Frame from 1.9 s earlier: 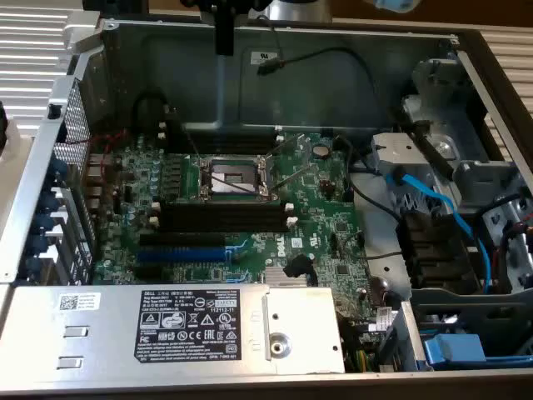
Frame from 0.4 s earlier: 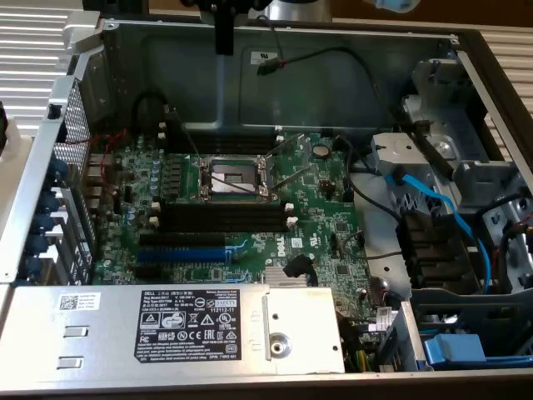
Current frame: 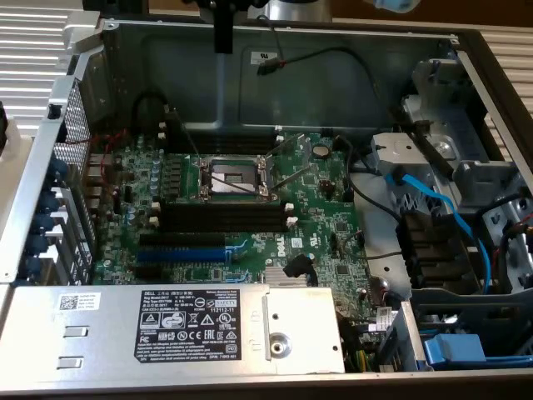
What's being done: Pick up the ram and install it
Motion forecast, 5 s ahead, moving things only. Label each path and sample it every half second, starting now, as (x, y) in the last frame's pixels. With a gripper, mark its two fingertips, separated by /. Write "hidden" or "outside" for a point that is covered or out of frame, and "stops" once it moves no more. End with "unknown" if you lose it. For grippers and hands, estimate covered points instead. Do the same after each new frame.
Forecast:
gripper: (226, 48)/(225, 48) (213, 47)/(212, 47) (201, 47)/(200, 47) (202, 46)/(201, 46) (186, 41)/(185, 41) (160, 39)/(159, 39) (132, 37)/(131, 37) (102, 35)/(102, 35) (72, 33)/(71, 33) (41, 32)/(40, 32) (9, 31)/(9, 31)

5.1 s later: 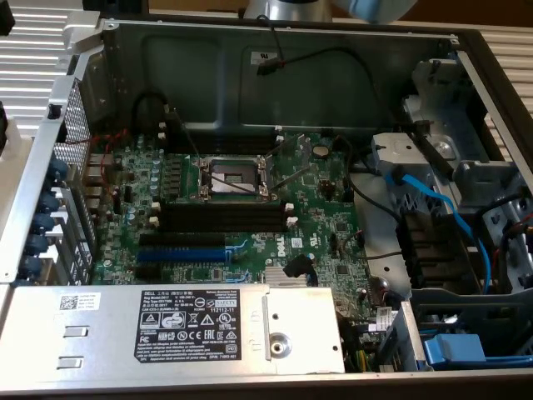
gripper: (3, 30)/(2, 30) outside outside outside outside outside outside outside outside outside outside

